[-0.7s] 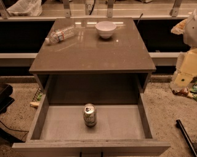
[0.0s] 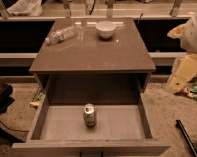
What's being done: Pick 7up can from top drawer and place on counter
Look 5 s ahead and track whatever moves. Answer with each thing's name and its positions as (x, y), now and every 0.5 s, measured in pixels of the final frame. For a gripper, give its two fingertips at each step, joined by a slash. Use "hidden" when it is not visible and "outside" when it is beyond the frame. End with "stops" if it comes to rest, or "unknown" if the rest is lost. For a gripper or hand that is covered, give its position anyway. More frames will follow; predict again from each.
silver and green 7up can: (90, 115) (90, 115) (90, 115) (90, 115) (90, 115) (90, 115) (90, 115) (89, 115) (88, 115) (91, 110) (102, 92)
robot gripper with yellow fingers: (169, 91)/(168, 35) (144, 114)/(146, 65) (127, 120)/(131, 75) (114, 118)/(119, 73) (101, 116)/(108, 71) (95, 125)/(102, 83) (89, 129)/(95, 93) (83, 127)/(89, 102) (82, 123)/(87, 105) (85, 118)/(91, 100) (95, 98)/(101, 82)

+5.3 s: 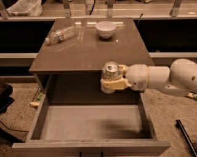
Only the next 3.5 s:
silver and green 7up can: (110, 78) (110, 52) (102, 40) (97, 40) (97, 48) stops
robot gripper with yellow fingers: (102, 83)/(109, 69) (101, 55)/(109, 44) (93, 42)/(102, 33) (88, 41)/(96, 33) (89, 49)/(96, 41) (87, 51)/(97, 40) (84, 52)/(97, 39) (83, 53)/(98, 38)

